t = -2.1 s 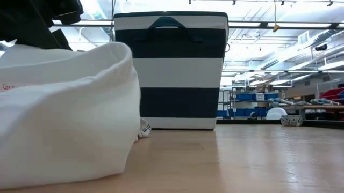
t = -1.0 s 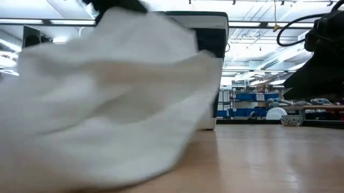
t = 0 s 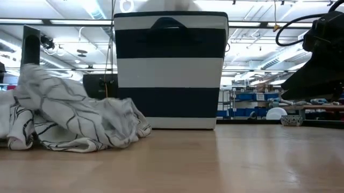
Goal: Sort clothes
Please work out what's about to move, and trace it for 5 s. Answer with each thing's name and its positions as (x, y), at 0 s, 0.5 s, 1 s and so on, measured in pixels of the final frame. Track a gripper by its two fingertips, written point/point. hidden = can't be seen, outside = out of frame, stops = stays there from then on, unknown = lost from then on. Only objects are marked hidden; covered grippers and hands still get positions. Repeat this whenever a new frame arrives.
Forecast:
white garment with black line pattern: (72, 115) (72, 115) (72, 115) (72, 115) (72, 115) (72, 115) (72, 115) (74, 114) (132, 90) (189, 67) (192, 40)
white sock with black logo: hidden hidden hidden hidden hidden hidden hidden hidden hidden (93, 133) (102, 134)
robot's left gripper: outside (183, 34)/(184, 33) (181, 87)/(187, 84) (173, 27)/(176, 22) outside (77, 36)/(73, 25) (62, 98)/(55, 96) (77, 92)/(77, 92) outside outside outside

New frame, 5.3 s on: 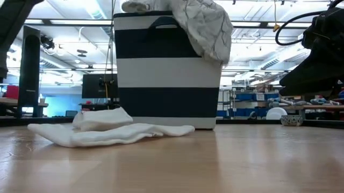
white garment with black line pattern: (193, 24) (160, 19) hidden hidden hidden hidden hidden hidden hidden hidden hidden
white sock: (102, 120) (102, 120) (102, 120) (102, 120) (102, 120) (102, 120) (102, 120) (102, 120) (103, 120) (114, 110) (143, 63)
white sock with black logo: (107, 135) (107, 135) (107, 135) (107, 135) (107, 135) (107, 135) (107, 135) (107, 135) (108, 135) (111, 135) (119, 135)
robot's left gripper: outside outside (178, 34)/(178, 34) (176, 89)/(177, 89) (170, 74)/(173, 72) (157, 5)/outside outside (94, 66)/(95, 61) (97, 118)/(98, 120) (111, 110)/(111, 110) outside
robot's right gripper: (280, 85)/(279, 94) (273, 87)/(273, 94) (258, 90)/(260, 97) (257, 88)/(258, 95) (257, 88)/(258, 95) (256, 87)/(258, 94) (251, 74)/(252, 84) (250, 70)/(251, 80) stops

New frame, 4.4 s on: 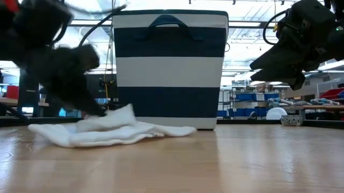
white sock: (109, 120) (137, 72) (166, 25) hidden hidden hidden hidden hidden hidden hidden hidden
white sock with black logo: (109, 135) (117, 135) (126, 136) (129, 136) (129, 136) (129, 136) (135, 135) (155, 69) (172, 4) hidden hidden
robot's left gripper: (105, 120)/(105, 120) (149, 28)/(149, 28) outside (164, 5)/(166, 3) outside outside outside (96, 5)/outside (94, 31)/(91, 25) (104, 59)/(102, 54) (103, 61)/(102, 57)
robot's right gripper: (249, 68)/(250, 79) (250, 68)/(250, 79) (249, 65)/(249, 77) (250, 65)/(250, 77) (243, 15)/(237, 31) (161, 51)/(164, 57) (137, 140)/(143, 138) (158, 45)/(158, 46) outside (167, 18)/(169, 20) (170, 19)/(174, 23)

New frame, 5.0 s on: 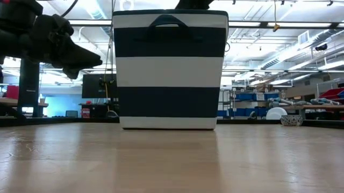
robot's left gripper: (103, 61)/(102, 57) (92, 53)/(90, 49) stops
robot's right gripper: (170, 19)/(174, 23) (172, 12)/(175, 19) (192, 1)/(195, 8) (228, 5)/(229, 13) (246, 37)/(245, 44) (261, 52)/(258, 61) (268, 52)/(264, 60) (270, 47)/(265, 55) (262, 61)/(264, 66) stops

